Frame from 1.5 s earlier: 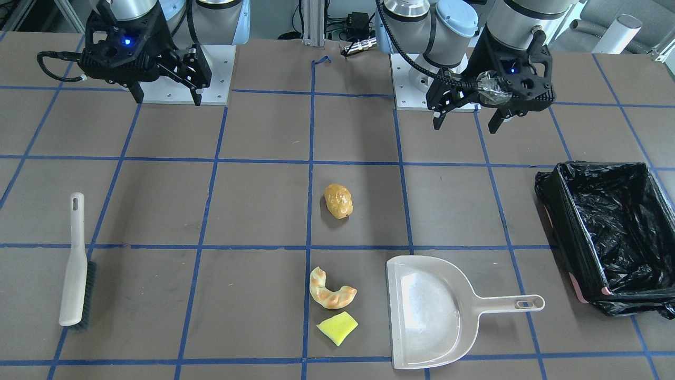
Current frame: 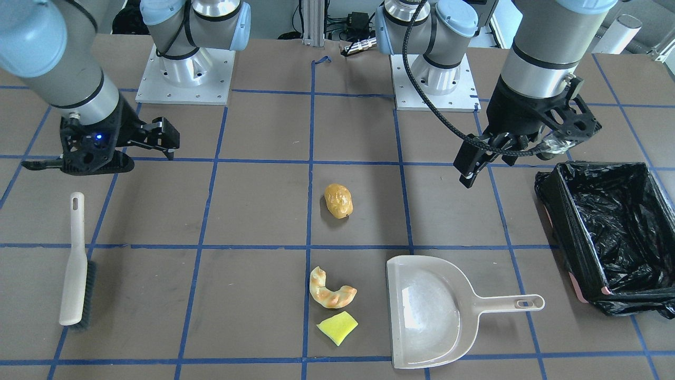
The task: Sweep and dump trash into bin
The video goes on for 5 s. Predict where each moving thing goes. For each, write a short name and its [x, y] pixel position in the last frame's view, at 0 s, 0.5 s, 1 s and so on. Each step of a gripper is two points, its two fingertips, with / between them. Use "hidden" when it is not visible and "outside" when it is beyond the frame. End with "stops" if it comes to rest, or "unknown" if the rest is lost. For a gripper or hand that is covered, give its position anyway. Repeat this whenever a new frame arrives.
white hand brush: [77, 268] [77, 268] [77, 268] [77, 268] [77, 268] [76, 268] [75, 270] [71, 272] [121, 266] [180, 258] [233, 261]
robot's left gripper: [504, 166]/[466, 186] [499, 191]/[487, 228] [506, 215]/[506, 257] [503, 242]/[510, 284] [500, 270]/[509, 312] [498, 281]/[507, 323] [495, 285]/[504, 326] [494, 294]/[498, 316] [496, 296]/[499, 311] [496, 291]/[499, 306] [495, 291]/[497, 305]
robot's right gripper: [170, 157]/[121, 160] [104, 190]/[57, 201] [89, 205]/[45, 216] [97, 207]/[58, 216] [101, 207]/[66, 216] [93, 210]/[77, 214] [89, 211]/[76, 214] [83, 213]/[70, 215] [116, 206]/[103, 207] [196, 195]/[183, 194] [272, 203]/[261, 200]

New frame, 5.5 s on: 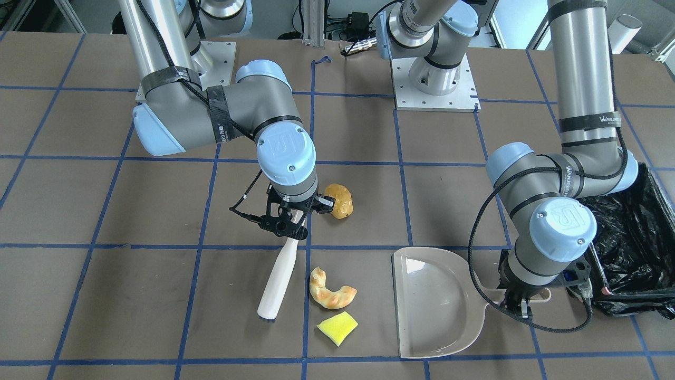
white hand brush: [283, 269] [293, 269] [316, 272] [341, 276] [365, 279] [396, 275] [410, 275] [391, 286] [346, 314] [341, 337] [364, 324]
curved croissant: [331, 290] [331, 290] [348, 298] [368, 306] [387, 315] [436, 312] [451, 312] stops
yellow sponge piece: [337, 328] [337, 328] [346, 335] [356, 342] [366, 349] [370, 351] [370, 351] [370, 351] [370, 351] [374, 349] [389, 339]
robot's right gripper: [310, 209]/[299, 205] [321, 207]/[310, 204] [335, 208]/[324, 206] [349, 213]/[338, 210] [369, 216]/[358, 216] [382, 212]/[372, 213] [405, 210]/[394, 212] [381, 214]/[369, 216] [327, 236]/[315, 238] [323, 262]/[311, 265] [358, 248]/[346, 250]

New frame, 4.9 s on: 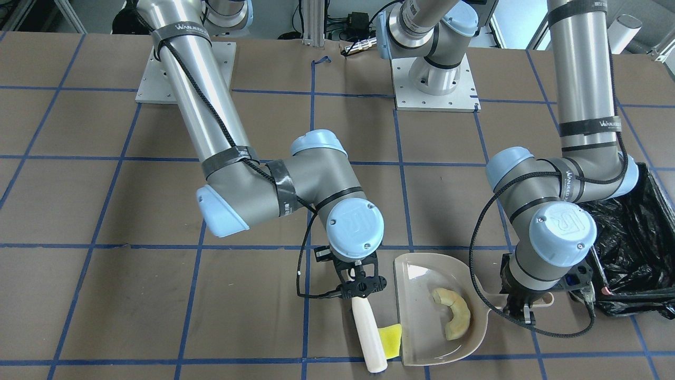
white hand brush: [366, 325] [350, 314] [335, 303] [319, 293] [306, 247] [294, 200] [297, 181] [314, 187] [339, 198] [372, 216] [368, 219]
white dustpan: [449, 307] [449, 305] [449, 304] [449, 302] [440, 273] [430, 243] [425, 227] stops
brown potato: hidden hidden hidden [337, 201] [337, 201] [337, 201] [339, 202] [343, 203] [359, 215] [392, 244] [395, 251]
curved croissant: [454, 312] [454, 310] [454, 308] [455, 306] [444, 277] [433, 248] [429, 232] [430, 230] [429, 232] [426, 240] [427, 240]
yellow sponge piece: [388, 341] [399, 328] [410, 315] [421, 302] [413, 275] [405, 248] [402, 233] [403, 231] [407, 237] [416, 254] [419, 255]
robot's left gripper: [504, 296]/[507, 311] [504, 296]/[508, 311] [505, 296]/[508, 311] [503, 291]/[507, 306] [488, 266]/[490, 280] [479, 235]/[481, 248] [469, 213]/[471, 225] [472, 211]/[474, 223] [473, 215]/[476, 227] stops
robot's right gripper: [352, 251]/[341, 253] [391, 228]/[380, 230] [383, 229]/[371, 231] [328, 215]/[316, 215] [291, 160]/[279, 159] [293, 127]/[282, 126] [319, 123]/[309, 120] [337, 135]/[327, 132] [359, 150]/[349, 147] [395, 171]/[386, 169] [408, 176]/[398, 175]

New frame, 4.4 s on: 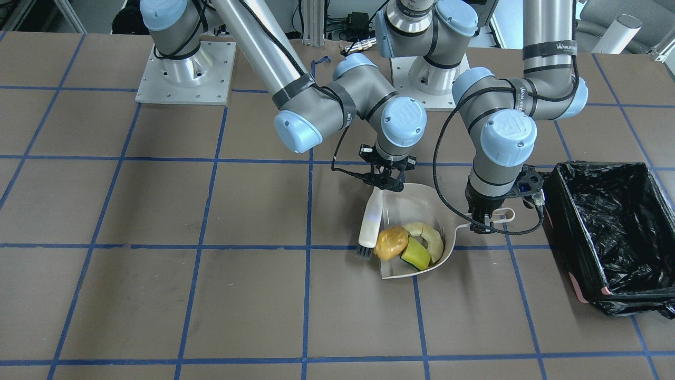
white hand brush: [372, 215] [369, 218] [365, 221] [339, 227] [246, 244] [158, 253] [89, 260] [81, 265] [74, 270] stops
white dustpan: [423, 228] [424, 230] [425, 233] [425, 234] [422, 231] [460, 226] [506, 216] [566, 191] [625, 168] [640, 176] [656, 183]
brown potato: [391, 243] [394, 250] [397, 257] [398, 261] [393, 258] [431, 253] [479, 242] [537, 213] [593, 185] [612, 191] [630, 198]
curved croissant: [426, 240] [427, 240] [428, 240] [428, 240] [424, 239] [462, 235] [509, 227] [567, 203] [623, 181] [640, 186] [658, 191]
yellow sponge piece: [416, 253] [419, 255] [422, 256] [423, 257] [419, 257] [459, 254] [507, 245] [565, 219] [622, 193] [639, 199] [656, 204]
robot's left gripper: [471, 217]/[473, 229] [471, 217]/[474, 230] [474, 221]/[477, 234] [475, 221]/[478, 234] [471, 223]/[474, 235] [503, 222]/[506, 236] [571, 218]/[574, 231] [644, 195]/[647, 207] outside outside outside
robot's right gripper: [388, 167]/[378, 165] [409, 177]/[399, 176] [399, 167]/[389, 166] [361, 167]/[350, 165] [278, 170]/[266, 168] [173, 182]/[160, 181] [110, 201]/[97, 201] [99, 207]/[86, 207] [96, 211]/[83, 211] [97, 215]/[81, 215] [99, 217]/[63, 216]

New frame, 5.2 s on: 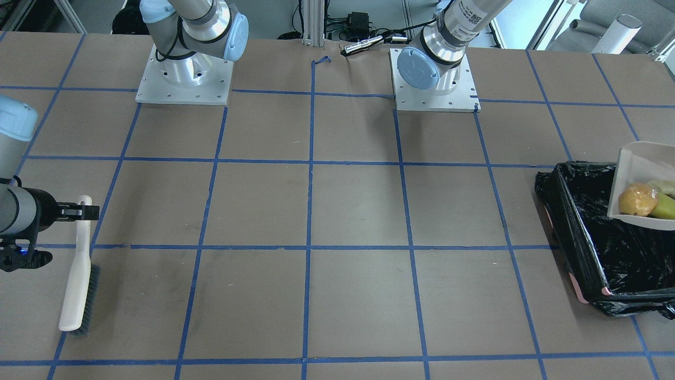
white dustpan: [662, 187] [667, 199] [672, 212] [671, 226] [669, 227] [655, 212] [623, 199] [557, 222] [498, 250] [474, 269] [463, 282]
brown potato: [638, 201] [639, 210] [639, 220] [623, 220] [618, 221] hidden hidden [618, 222] stops
curved croissant: [665, 193] hidden hidden [590, 213] [589, 213] hidden hidden [589, 213] hidden hidden hidden
yellow sponge piece: [663, 207] [667, 216] [665, 224] [608, 230] [591, 231] hidden hidden hidden hidden hidden hidden
robot's left gripper: outside outside outside outside outside outside outside [634, 226]/[635, 240] [557, 241]/[561, 255] [525, 262]/[528, 277] [510, 281]/[513, 296]
robot's right gripper: [93, 213]/[51, 211] [82, 175]/[30, 171] [121, 132]/[64, 126] [144, 103]/[85, 100] [145, 141]/[84, 140] [121, 178]/[58, 169] [163, 166]/[103, 161] [178, 142]/[121, 140] stops

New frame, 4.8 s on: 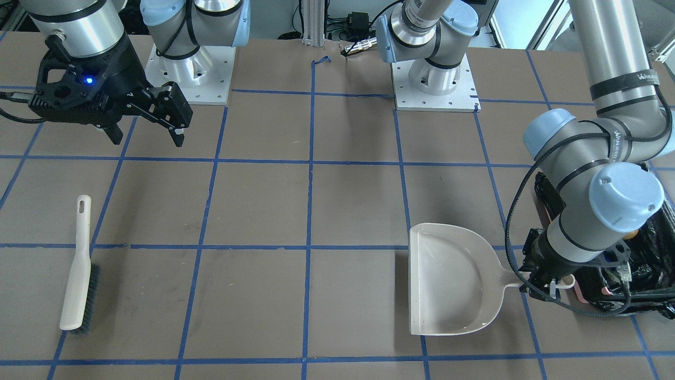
white dustpan: [466, 279] [458, 288] [450, 298] [442, 308] stops
robot's left gripper: [521, 275]/[523, 290] [494, 287]/[496, 302] [495, 300]/[497, 315] [495, 304]/[497, 319] [494, 303]/[496, 318] [493, 301]/[495, 316] [494, 299]/[497, 316] [495, 294]/[498, 315] [505, 283]/[506, 305] [519, 258]/[507, 288] [504, 239]/[470, 260]

